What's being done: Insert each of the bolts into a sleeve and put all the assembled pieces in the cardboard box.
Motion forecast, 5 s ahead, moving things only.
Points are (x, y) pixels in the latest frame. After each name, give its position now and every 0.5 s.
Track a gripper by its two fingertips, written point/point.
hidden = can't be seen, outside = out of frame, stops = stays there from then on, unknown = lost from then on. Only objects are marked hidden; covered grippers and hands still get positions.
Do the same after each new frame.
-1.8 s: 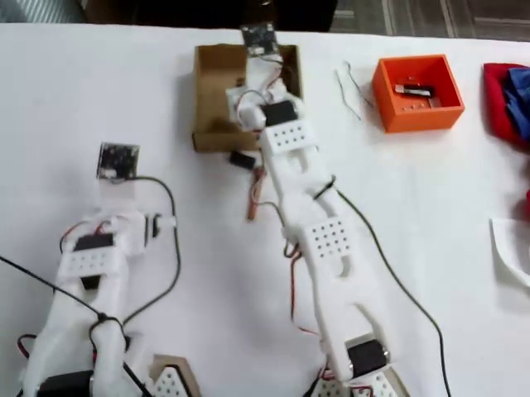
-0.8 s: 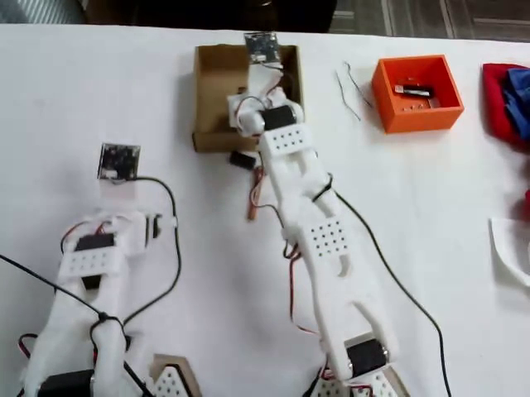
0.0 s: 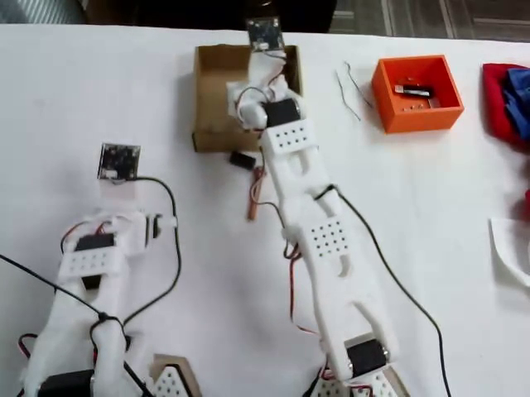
right gripper: (240, 102)/(258, 100) (251, 79)/(271, 77) (246, 111)/(264, 105) (242, 144)/(258, 134) (237, 177)/(251, 162) (240, 180)/(252, 165) (239, 174)/(249, 159) (238, 167)/(246, 154) (238, 158)/(247, 146) (238, 149)/(247, 137) (246, 129)/(255, 119)

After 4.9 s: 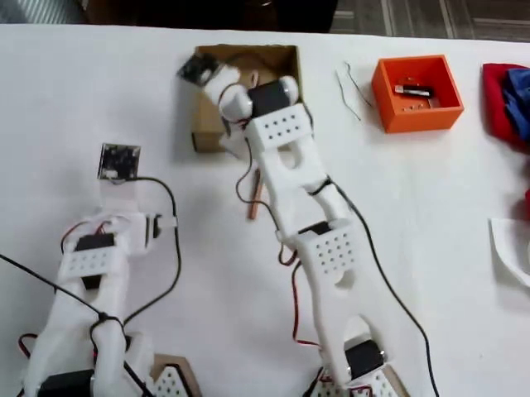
black sleeve: hidden hidden hidden (405, 193) (409, 190) (409, 190) (408, 189) (407, 189) (407, 189) (418, 188) (414, 190)
copper bolt: (257, 193) (257, 193) (257, 193) (257, 193) (257, 193) (257, 193) (256, 190) (254, 186) (253, 184) (272, 165) (262, 126)
left gripper: (127, 234)/(141, 234) (126, 214)/(141, 214) (162, 179)/(177, 179) (227, 162)/(245, 163) (246, 172)/(266, 174) (248, 177)/(267, 179) (251, 174)/(267, 177) (252, 172)/(265, 175) (253, 172)/(263, 175) (272, 146)/(282, 150) (258, 103)/(269, 105)
right gripper: (238, 142)/(248, 131) (283, 132)/(296, 121) (346, 165)/(363, 158) (396, 190)/(416, 189) (399, 187)/(419, 187) (400, 187)/(420, 187) (399, 186)/(419, 186) (398, 186)/(418, 186) (398, 186)/(418, 186) (408, 184)/(430, 184) (404, 185)/(426, 186)

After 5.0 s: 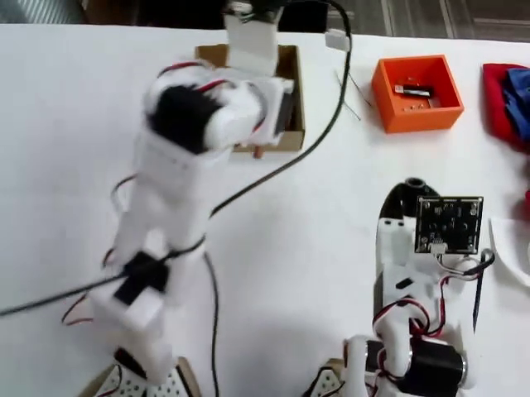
black sleeve: (414, 190) (373, 167) (340, 154) hidden hidden hidden hidden hidden hidden (337, 151) hidden
copper bolt: (262, 126) (241, 111) (255, 69) (291, 74) (327, 78) (333, 87) (341, 111) (344, 129) (343, 135) (338, 141) hidden
left gripper: (258, 103)/(269, 105) (233, 105)/(249, 112) (245, 62)/(266, 70) (282, 67)/(302, 76) (318, 73)/(337, 81) (325, 81)/(343, 89) (333, 106)/(351, 115) (334, 123)/(355, 136) (334, 127)/(362, 145) (333, 113)/(362, 131) (265, 84)/(295, 99)
right gripper: (404, 185)/(426, 186) (361, 159)/(383, 158) (329, 146)/(350, 142) (324, 148)/(345, 143) (320, 149)/(340, 145) (320, 151)/(340, 146) (329, 148)/(350, 144) (333, 148)/(354, 145) (334, 149)/(357, 145) (330, 147)/(353, 145) (334, 139)/(357, 137)

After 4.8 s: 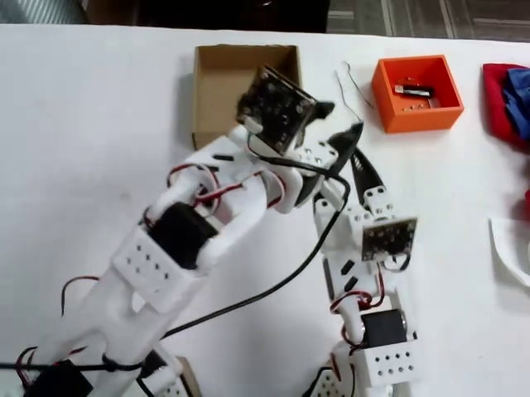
black sleeve: hidden (349, 136) hidden hidden hidden hidden hidden hidden hidden hidden (231, 112)
copper bolt: hidden (351, 125) (331, 25) (252, 51) (239, 93) (236, 99) (232, 104) (229, 107) hidden hidden (232, 116)
left gripper: (334, 105)/(363, 122) (161, 53)/(194, 63) (112, 161)/(137, 161) (123, 223)/(142, 222) (123, 229)/(142, 227) (123, 230)/(143, 228) (124, 231)/(143, 229) (124, 232)/(143, 230) (124, 232)/(143, 230) (124, 232)/(143, 230) (120, 218)/(141, 216)
right gripper: (330, 147)/(353, 146) (339, 127)/(364, 125) (320, 36)/(341, 35) (247, 55)/(262, 54) (234, 94)/(247, 92) (230, 100)/(243, 97) (227, 105)/(240, 103) (224, 109)/(238, 106) (224, 110)/(240, 107) (224, 111)/(241, 108) (236, 89)/(257, 88)

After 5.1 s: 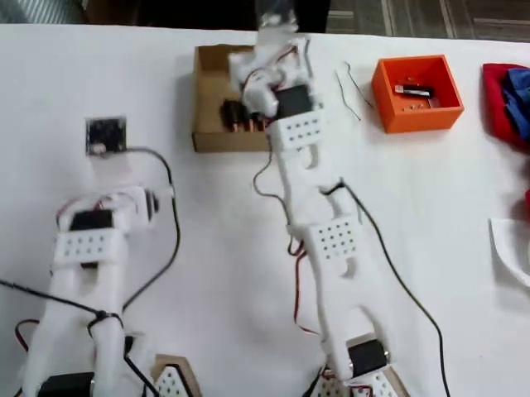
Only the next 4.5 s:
left gripper: (118, 211)/(139, 209) (56, 136)/(89, 132) (46, 213)/(91, 212) (103, 240)/(136, 237) (126, 266)/(152, 266) (141, 293)/(161, 296) (141, 300)/(157, 304) stops
right gripper: (243, 78)/(264, 78) (296, 29)/(325, 24) (368, 22)/(395, 14) (353, 176)/(374, 173) (349, 240)/(368, 239) (349, 281)/(366, 282) (348, 288)/(364, 289) stops

